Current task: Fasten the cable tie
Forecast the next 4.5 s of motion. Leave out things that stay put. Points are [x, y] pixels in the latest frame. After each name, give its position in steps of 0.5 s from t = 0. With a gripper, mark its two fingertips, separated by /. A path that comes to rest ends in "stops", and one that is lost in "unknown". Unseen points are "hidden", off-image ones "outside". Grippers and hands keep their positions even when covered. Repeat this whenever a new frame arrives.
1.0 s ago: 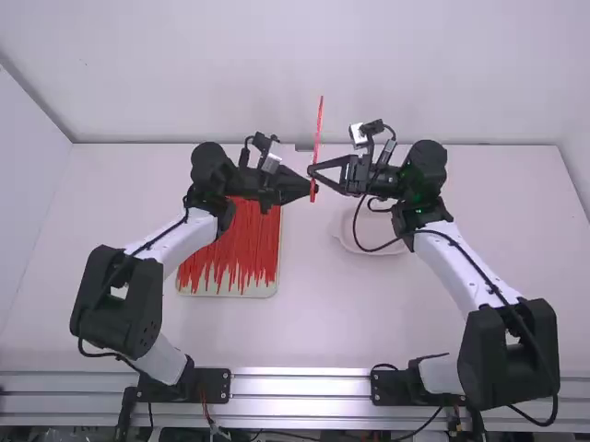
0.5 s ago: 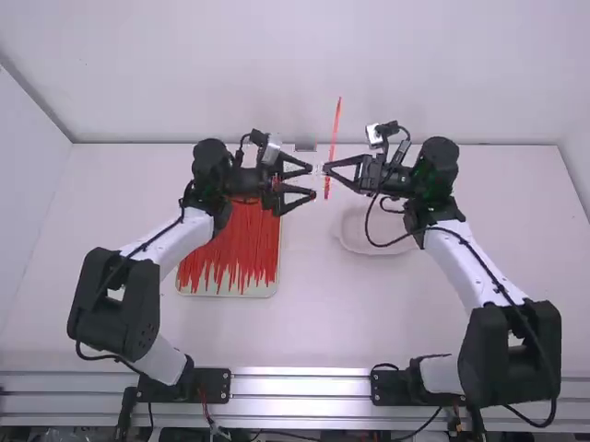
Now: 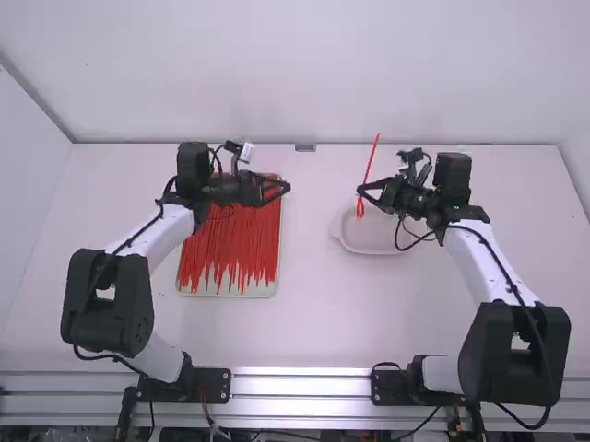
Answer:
red cable tie: [367, 177] [373, 192] [371, 215] [371, 219] [375, 221] [379, 224] stops
robot's left gripper: [278, 183]/[289, 187] [273, 189]/[286, 192] [273, 189]/[286, 192] [265, 187]/[277, 189] [250, 189]/[268, 190] [242, 187]/[262, 194] [226, 206]/[244, 214] [208, 243]/[216, 244] [199, 267]/[199, 267] [193, 257]/[193, 257]
robot's right gripper: [357, 189]/[357, 189] [368, 206]/[368, 206] [367, 223]/[367, 223] [355, 218]/[387, 228] [354, 215]/[389, 223] [383, 209]/[415, 215] [409, 215]/[433, 215] [415, 242]/[424, 242] [414, 264]/[414, 264] [420, 255]/[420, 255]

